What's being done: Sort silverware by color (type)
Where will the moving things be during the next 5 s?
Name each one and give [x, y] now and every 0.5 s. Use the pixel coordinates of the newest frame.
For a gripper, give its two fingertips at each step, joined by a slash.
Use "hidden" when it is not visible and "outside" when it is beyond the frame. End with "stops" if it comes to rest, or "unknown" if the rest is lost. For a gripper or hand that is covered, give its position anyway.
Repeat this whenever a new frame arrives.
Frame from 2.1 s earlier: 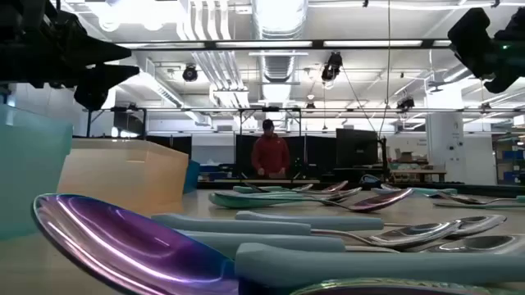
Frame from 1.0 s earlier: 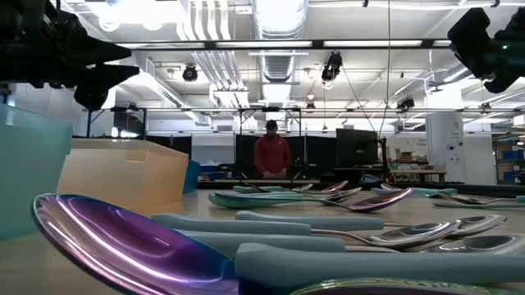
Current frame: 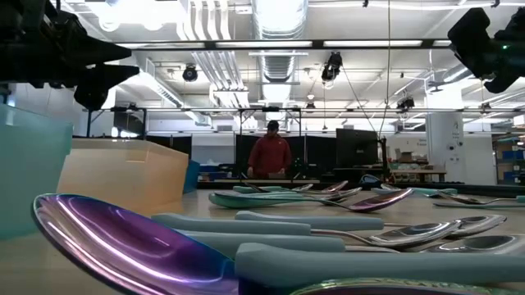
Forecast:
robot's right gripper: [443, 55]/[449, 60] [443, 55]/[449, 60] [443, 55]/[449, 60] [443, 55]/[449, 60] [443, 55]/[449, 61] [443, 55]/[449, 60] [443, 55]/[449, 60] [443, 54]/[448, 61] [423, 68]/[426, 76] [392, 84]/[397, 90] [409, 125]/[416, 128]

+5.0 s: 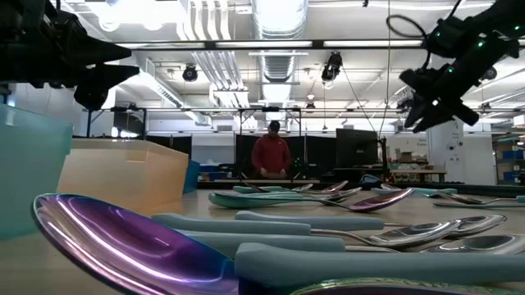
spoon with gray-blue handle: [421, 191] [421, 191] [421, 191] [421, 191] [421, 191] [421, 191] [375, 152] [329, 112] [281, 91] [232, 80] [219, 66]
robot's left gripper: [137, 71]/[130, 56] [137, 73]/[130, 58] [137, 75]/[130, 61] [137, 75]/[130, 61] [137, 75]/[130, 61] [137, 68]/[130, 53] [137, 54]/[132, 36] [148, 57]/[146, 40] [188, 61]/[193, 50] [209, 65]/[215, 54] [210, 67]/[216, 57]
robot's right gripper: [409, 125]/[416, 128] [424, 148]/[432, 152] [432, 177]/[441, 178] [431, 193]/[441, 194] [433, 195]/[443, 196] [437, 196]/[441, 196] [418, 184]/[422, 185] [335, 122]/[337, 124] [285, 85]/[287, 88] [234, 88]/[236, 90] [220, 74]/[222, 76]

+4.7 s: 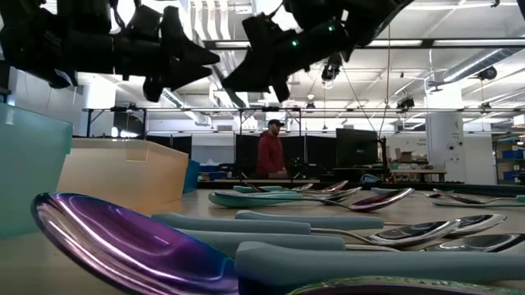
spoon with gray-blue handle: [224, 75] [216, 60] [213, 54] [190, 100] hidden hidden hidden hidden hidden hidden hidden
spoon with gray-blue handle: [413, 193] [413, 193] [413, 193] [413, 193] [413, 193] [413, 193] [413, 193] [414, 193] [415, 193] [383, 172] [325, 121]
robot's left gripper: [210, 71]/[217, 60] [215, 57]/[216, 55] [214, 53]/[215, 51] [190, 104]/[190, 104] [144, 133]/[145, 134] [134, 136]/[140, 142] [137, 137]/[142, 142] [164, 136]/[168, 137] [207, 88]/[208, 81] [205, 87]/[207, 80] [215, 85]/[216, 76]
robot's right gripper: [224, 82]/[226, 85] [219, 73]/[221, 76] [231, 74]/[237, 80] [320, 107]/[328, 105] [373, 158]/[380, 152] [397, 177]/[405, 172] [413, 197]/[420, 190] [415, 198]/[417, 196] [417, 202]/[418, 202] [389, 175]/[390, 175] [307, 104]/[308, 105]

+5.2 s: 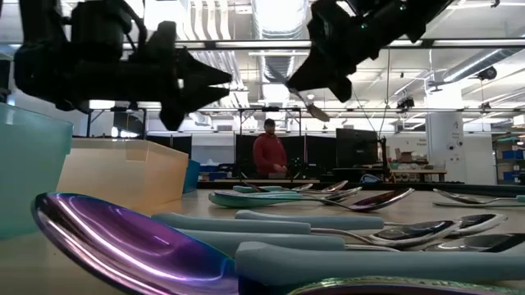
spoon with gray-blue handle: [300, 96] [277, 92] [256, 87] [249, 83] [219, 86] [142, 85] hidden hidden hidden hidden hidden
iridescent purple spoon: [325, 200] [325, 200] [325, 200] [325, 200] [325, 200] [325, 200] [323, 200] [322, 200] [322, 200] [322, 200] [318, 176]
robot's left gripper: [230, 91]/[232, 79] [236, 79]/[238, 66] [241, 72]/[241, 58] [239, 68]/[239, 65] [222, 64]/[221, 60] [150, 66]/[149, 62] [103, 88]/[103, 81] [114, 97]/[113, 88] [124, 90]/[123, 80] [128, 87]/[127, 76] [146, 75]/[137, 58]
robot's right gripper: [289, 87]/[289, 88] [268, 87]/[269, 88] [242, 78]/[242, 79] [255, 92]/[257, 97] [309, 112]/[312, 120] [325, 166]/[325, 170] [320, 201]/[321, 200] [319, 194]/[319, 193] [320, 195]/[320, 194] [324, 218]/[324, 215] [325, 212]/[325, 212]

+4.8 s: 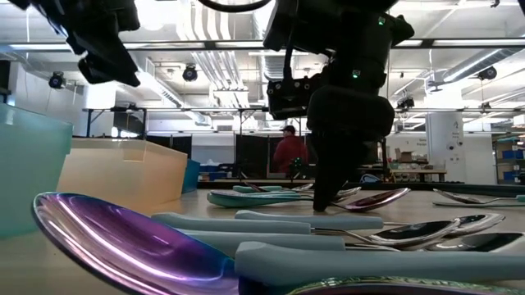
iridescent purple spoon: [322, 200] [312, 139] [260, 90] [228, 58] [225, 55] [212, 52] [183, 44] [154, 37] [2, 48] hidden hidden
teal plastic bin: [30, 170] [30, 170] [30, 170] [30, 170] [30, 170] [30, 170] [30, 170] [30, 170] [10, 165] stops
robot's left gripper: [137, 84]/[134, 72] [146, 25]/[131, 5] [174, 59]/[168, 47] [199, 38]/[193, 26] [202, 17]/[195, 3] [200, 10]/[199, 7] [199, 6]/[198, 3] outside outside outside outside
robot's right gripper: [331, 231]/[330, 230] [300, 142]/[300, 142] [233, 70]/[233, 71] [220, 62]/[220, 63] [217, 58]/[217, 58] [215, 55]/[216, 55] [250, 34]/[253, 43] [356, 88]/[358, 94] [386, 133]/[387, 134] [459, 158]/[456, 152] outside

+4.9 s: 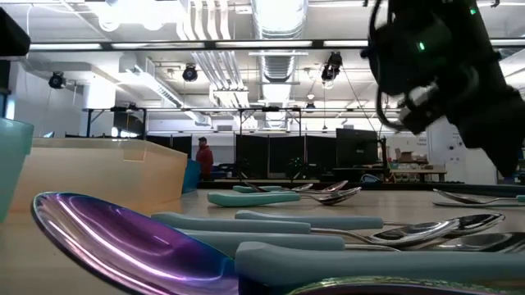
spoon with mint green handle: [506, 199] [506, 199] [506, 199] [506, 199] [506, 199] [500, 199] [392, 145] [274, 53] [251, 31] stops
robot's left gripper: outside outside [3, 1]/outside [4, 0]/outside outside [145, 14]/[139, 6] [197, 67]/[199, 64] [224, 41]/[227, 30] [238, 16]/[239, 1] [232, 23]/[235, 8] [236, 13]/outside
robot's right gripper: [518, 171]/[512, 162] outside [520, 182]/[517, 176] outside/[523, 192] outside/[523, 210] [517, 213]/[516, 212] [363, 137]/[363, 137] [242, 18]/[242, 19] [221, 1]/[221, 2] outside outside

